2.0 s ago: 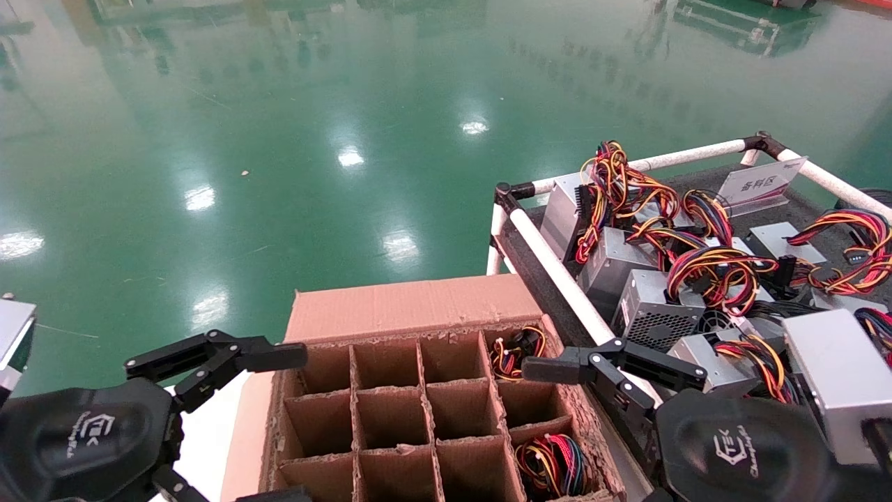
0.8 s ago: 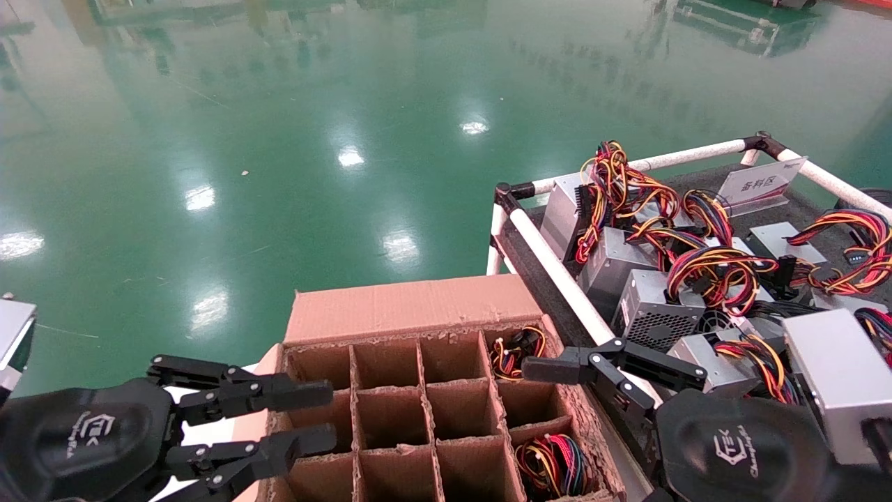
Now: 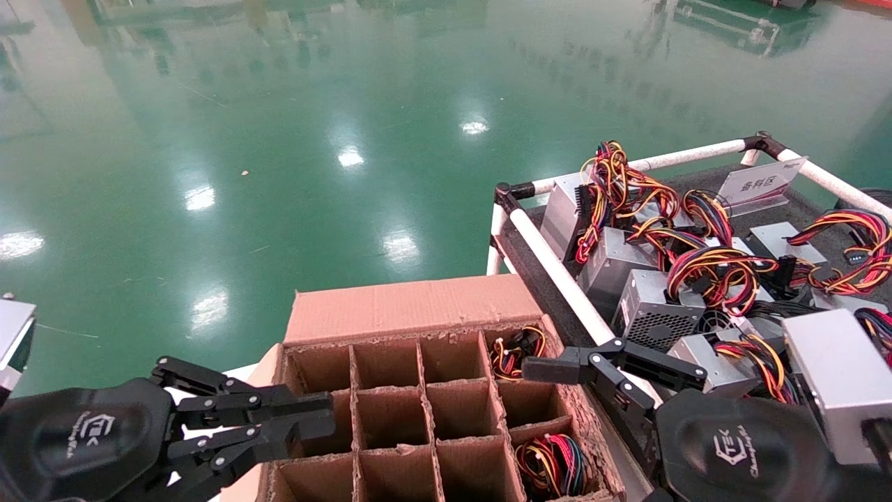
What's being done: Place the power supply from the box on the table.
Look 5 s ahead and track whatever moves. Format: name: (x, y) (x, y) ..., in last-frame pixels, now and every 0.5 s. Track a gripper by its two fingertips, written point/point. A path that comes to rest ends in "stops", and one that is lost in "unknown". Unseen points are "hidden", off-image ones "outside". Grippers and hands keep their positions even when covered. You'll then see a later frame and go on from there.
grey power supply with coloured cables: (549, 471) (549, 471) (549, 471) (549, 471) (549, 471) (549, 471) (549, 471) (564, 383) (580, 295) (595, 206) (650, 181)
left gripper: (332, 404)/(334, 423) (329, 382)/(333, 449) (314, 360)/(319, 485) (305, 354)/(309, 496) stops
right gripper: (523, 368)/(524, 501) (548, 382)/(527, 492) (587, 427)/(563, 501) (578, 432)/(553, 501) (567, 442)/(550, 492) (556, 453)/(546, 482) (545, 463)/(542, 473) (578, 314)/(575, 324) (612, 165)/(607, 176) (645, 17)/(640, 28) (703, 14)/(698, 24)

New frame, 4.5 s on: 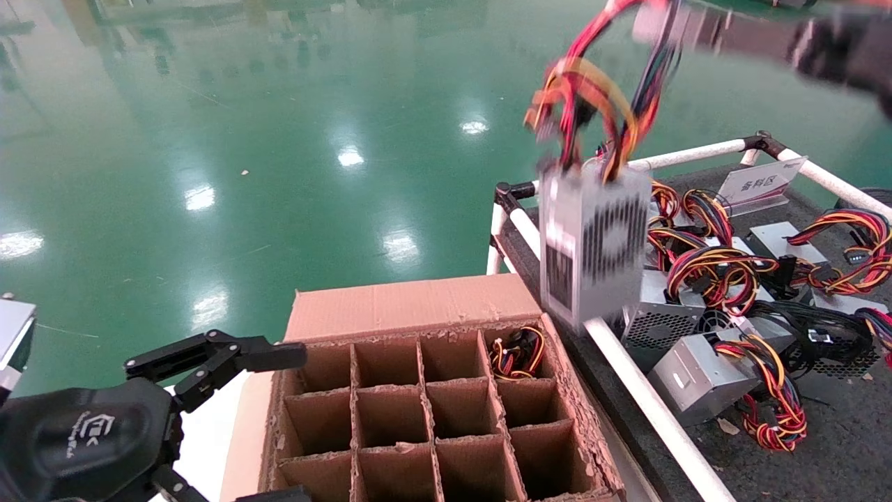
grey power supply with coloured cables: (595, 206) (650, 181) (706, 155) (740, 144) (748, 141) (771, 142) (746, 160) (723, 184) (721, 197) (719, 211) (719, 206)
right gripper: (645, 17)/(640, 28) (703, 14)/(698, 24) (761, 11)/(755, 20) (796, 18)/(790, 27) (814, 10)/(808, 18) (833, 13)/(828, 21) (802, 58)/(796, 67) (766, 87)/(761, 96) (771, 126)/(766, 134) (776, 165)/(771, 173) (792, 159)/(761, 170)

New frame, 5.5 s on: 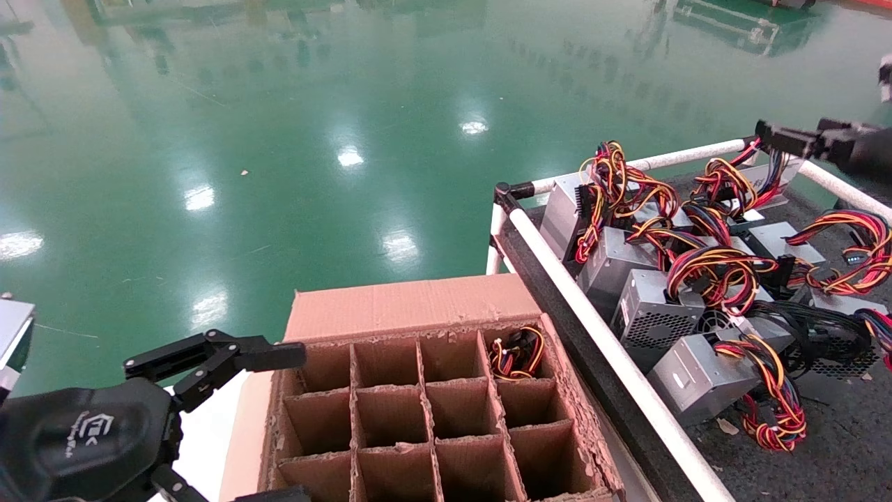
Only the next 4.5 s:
right gripper: (821, 124)/(757, 128) (789, 111)/(721, 119) (731, 118)/(669, 134) (650, 161)/(604, 202) (563, 277)/(542, 384) (527, 346)/(520, 485) (524, 360)/(521, 495) (522, 370)/(523, 501) stops

